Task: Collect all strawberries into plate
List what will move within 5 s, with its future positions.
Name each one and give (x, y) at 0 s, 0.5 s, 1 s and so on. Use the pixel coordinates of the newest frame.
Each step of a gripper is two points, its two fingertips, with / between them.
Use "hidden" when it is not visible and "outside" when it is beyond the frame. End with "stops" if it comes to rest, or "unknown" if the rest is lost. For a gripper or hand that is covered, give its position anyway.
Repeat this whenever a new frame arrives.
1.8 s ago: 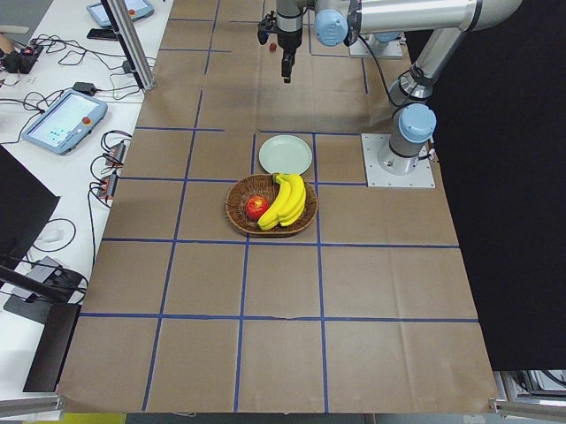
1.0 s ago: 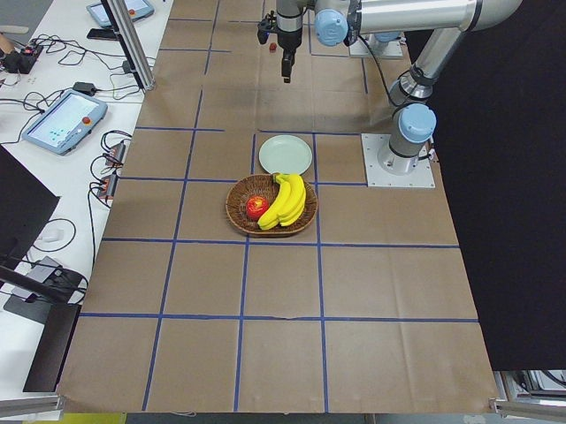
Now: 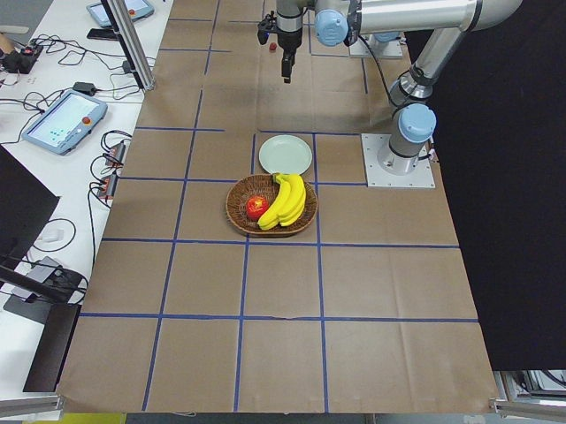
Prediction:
red strawberry: (272, 47) (272, 47) (272, 47) (272, 47) (272, 47) (272, 47) hidden hidden hidden (261, 90) (261, 91)
robot's right gripper: outside (273, 8)/outside (273, 40)/(273, 28) (275, 53)/(276, 41) (274, 52)/(274, 41) (274, 51)/(274, 44) (268, 45)/(269, 40) (264, 32)/(264, 28) (262, 56)/(263, 51) (263, 87)/(264, 83) (261, 95)/(263, 90)

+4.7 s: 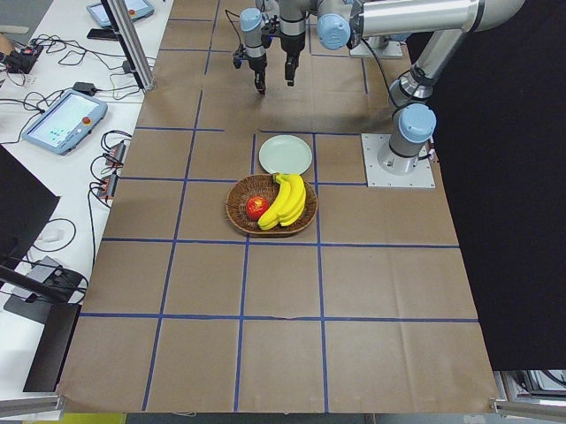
red strawberry: (261, 90) (260, 91) (260, 92) (260, 92) (260, 92) (260, 92) (260, 92) (260, 93) (260, 92) (258, 89) (268, 109)
robot's left gripper: (291, 86)/(295, 68) (291, 86)/(295, 68) (290, 85)/(294, 67) (284, 85)/(285, 66) (269, 86)/(271, 68) (261, 91)/(263, 75) (255, 94)/(258, 78) (258, 99)/(260, 84) (259, 99)/(261, 87) (258, 93)/(259, 88) (256, 99)/(259, 94)
robot's right gripper: (262, 93)/(263, 88) (261, 92)/(263, 85) (264, 72)/(266, 59) (272, 33)/(273, 20) (285, 10)/outside (292, 14)/(292, 3) (298, 26)/(298, 15) (296, 32)/(296, 22) (297, 35)/(297, 25) (297, 35)/(297, 27) (297, 35)/(297, 30)

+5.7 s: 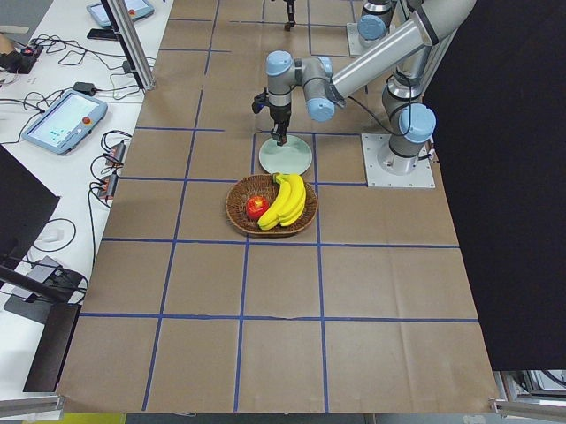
red strawberry: (282, 140) (290, 152) (297, 160) (300, 160) stops
red strawberry: (293, 23) (278, 30) (268, 35) hidden hidden hidden hidden hidden hidden hidden (268, 93)
robot's left gripper: (281, 145)/(284, 140) (286, 159)/(289, 154) (284, 161)/(290, 148) (280, 157)/(286, 142) (272, 149)/(278, 132) (272, 140)/(277, 122) (274, 121)/(276, 103) (273, 100)/(273, 84) (273, 95)/(273, 81) (273, 95)/(273, 85) (270, 93)/(270, 87)
robot's right gripper: (292, 26)/(292, 22) (278, 18)/(277, 13) (266, 49)/(266, 45) (268, 82)/(268, 77) (271, 92)/(271, 87) (267, 81)/(268, 68) (270, 42)/(270, 30) (277, 17)/(277, 6) (287, 24)/(286, 13) (289, 32)/(289, 22) (290, 31)/(290, 24)

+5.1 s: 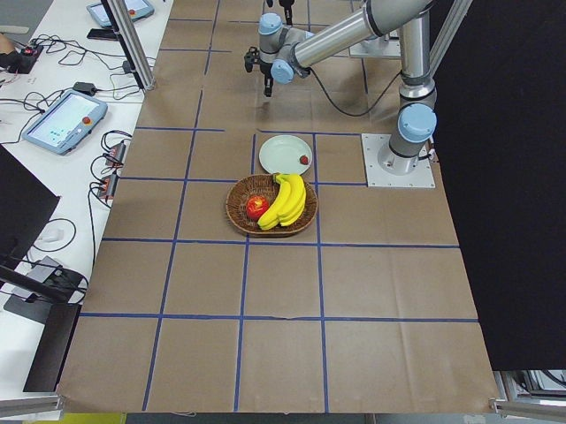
red strawberry: (268, 93) (274, 115) (280, 137) (287, 160) (290, 165) (294, 168) stops
red strawberry: (288, 26) (281, 35) (274, 44) (266, 53) hidden hidden hidden hidden hidden (268, 88) (268, 88)
robot's left gripper: (269, 96)/(269, 90) (277, 122)/(279, 116) (286, 150)/(288, 144) (287, 164)/(290, 157) (285, 168)/(291, 152) (283, 164)/(288, 146) (281, 155)/(285, 138) (279, 142)/(281, 124) (270, 110)/(272, 93) (261, 95)/(265, 80) (264, 93)/(268, 79)
robot's right gripper: (290, 30)/(290, 25) (287, 21)/(287, 17) (277, 20)/(277, 16) (267, 50)/(267, 46) (269, 85)/(270, 80) (269, 92)/(270, 85) (268, 61)/(270, 49) (272, 8)/outside outside outside outside

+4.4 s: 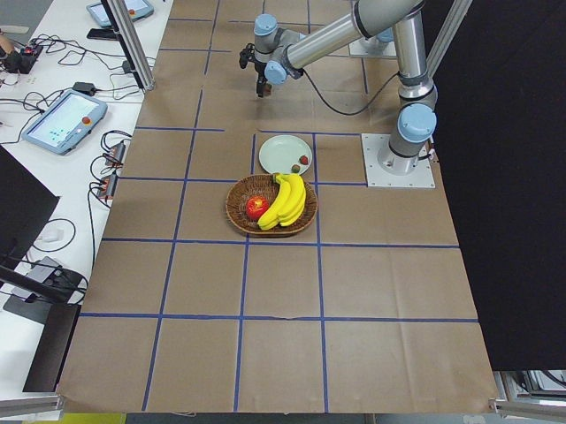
red strawberry: (268, 88) (268, 88) (267, 89) (270, 98) (276, 117) (283, 136) (289, 152) (293, 159) stops
robot's left gripper: (261, 97)/(265, 82) (263, 93)/(267, 78) (264, 94)/(267, 82) (264, 91)/(265, 86) (259, 95)/(261, 91) (277, 134)/(280, 128) (284, 154)/(288, 147) (279, 144)/(286, 128) (271, 107)/(275, 90) (271, 68)/(275, 51) (278, 56)/(281, 39)

